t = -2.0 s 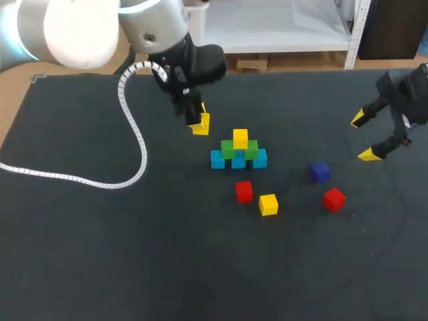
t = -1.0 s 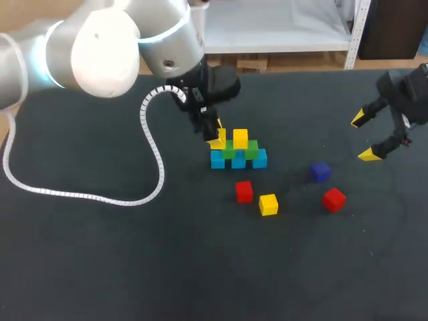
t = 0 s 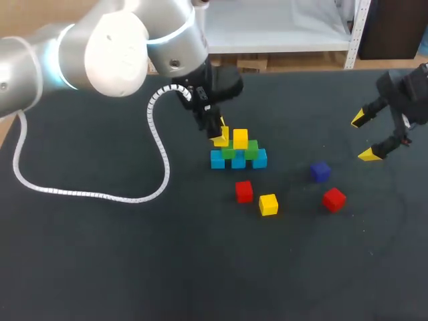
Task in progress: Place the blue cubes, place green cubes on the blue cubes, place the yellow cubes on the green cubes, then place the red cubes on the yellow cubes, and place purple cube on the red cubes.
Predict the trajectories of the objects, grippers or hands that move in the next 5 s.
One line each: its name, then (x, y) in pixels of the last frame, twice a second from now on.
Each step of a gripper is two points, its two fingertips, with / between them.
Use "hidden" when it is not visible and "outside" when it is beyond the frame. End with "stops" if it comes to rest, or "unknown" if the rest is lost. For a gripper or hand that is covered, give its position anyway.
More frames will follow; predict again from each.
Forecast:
robot's left gripper: (221, 129)/(221, 139) (222, 129)/(222, 139) (223, 130)/(223, 140) (223, 130)/(223, 140) (224, 131)/(224, 140) (224, 131)/(224, 140) (224, 132)/(224, 141) (225, 132)/(224, 141) (224, 128)/(224, 144) (215, 120)/(215, 142) (207, 140)/(207, 142)

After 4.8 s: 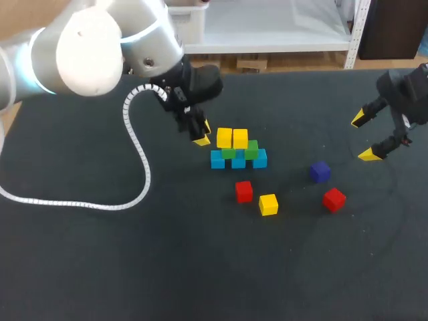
robot's left gripper: (206, 132)/(205, 143) (211, 141)/(211, 141) (214, 142)/(214, 142) (213, 143)/(213, 143) (204, 131)/(204, 135) (168, 117)/(162, 143) (146, 121)/(135, 152) stops
robot's right gripper: (362, 157)/(355, 126) (362, 157)/(355, 126) (362, 157)/(355, 126) (362, 157)/(355, 126) (362, 157)/(355, 126) (362, 157)/(355, 126) (362, 157)/(355, 126) (362, 154)/(354, 122) (323, 171)/(316, 136) (294, 210)/(287, 173) (279, 218)/(272, 182)

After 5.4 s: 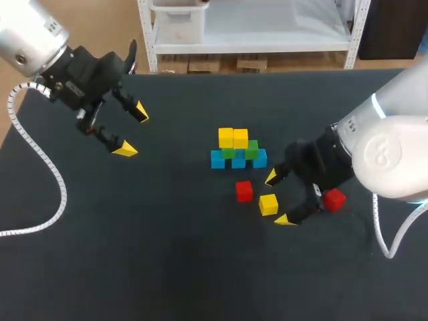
yellow cube: (268, 205) (268, 205) (268, 205) (268, 201) (271, 184) (279, 159) (280, 143) (269, 140) (261, 137) stops
robot's right gripper: (278, 221)/(269, 185) (275, 219)/(266, 186) (272, 214)/(267, 196) (270, 208)/(266, 196) (275, 188)/(272, 176) (288, 154)/(285, 142) (282, 149)/(281, 138) (269, 142)/(268, 131) (261, 142)/(261, 131) stops

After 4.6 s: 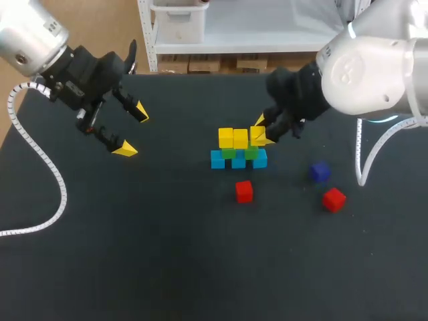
robot's right gripper: (259, 140)/(258, 130) (258, 142)/(257, 131) (257, 143)/(256, 132) (258, 143)/(257, 133) (256, 143)/(256, 133) (257, 143)/(256, 133) (257, 144)/(256, 134) (256, 144)/(255, 134) (256, 144)/(255, 133) (257, 144)/(255, 130) (271, 145)/(269, 119)

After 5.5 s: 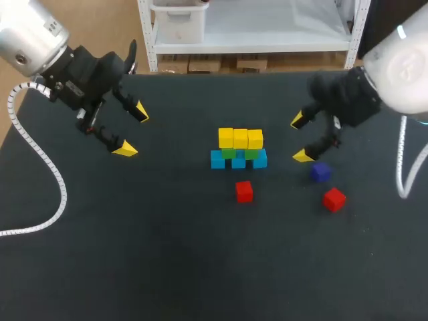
red cube: (334, 200) (334, 200) (334, 200) (334, 200) (334, 200) (334, 200) (334, 200) (334, 200) (331, 196) (326, 169) (310, 147)
robot's right gripper: (295, 157)/(293, 127) (329, 175)/(316, 142) (353, 194)/(326, 160) (361, 206)/(333, 173) (365, 210)/(336, 177) (354, 209)/(330, 181) (348, 204)/(326, 182) (345, 205)/(326, 186) (340, 199)/(330, 189) (335, 175)/(329, 164) (323, 141)/(323, 129)

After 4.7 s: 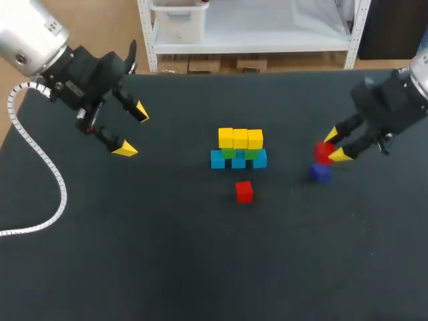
red cube: (324, 152) (300, 143) (276, 134) (252, 124) (252, 126) stops
robot's right gripper: (332, 158)/(328, 147) (313, 138)/(313, 126) (283, 128)/(283, 116) (257, 129)/(257, 118) (255, 129)/(256, 117) stops

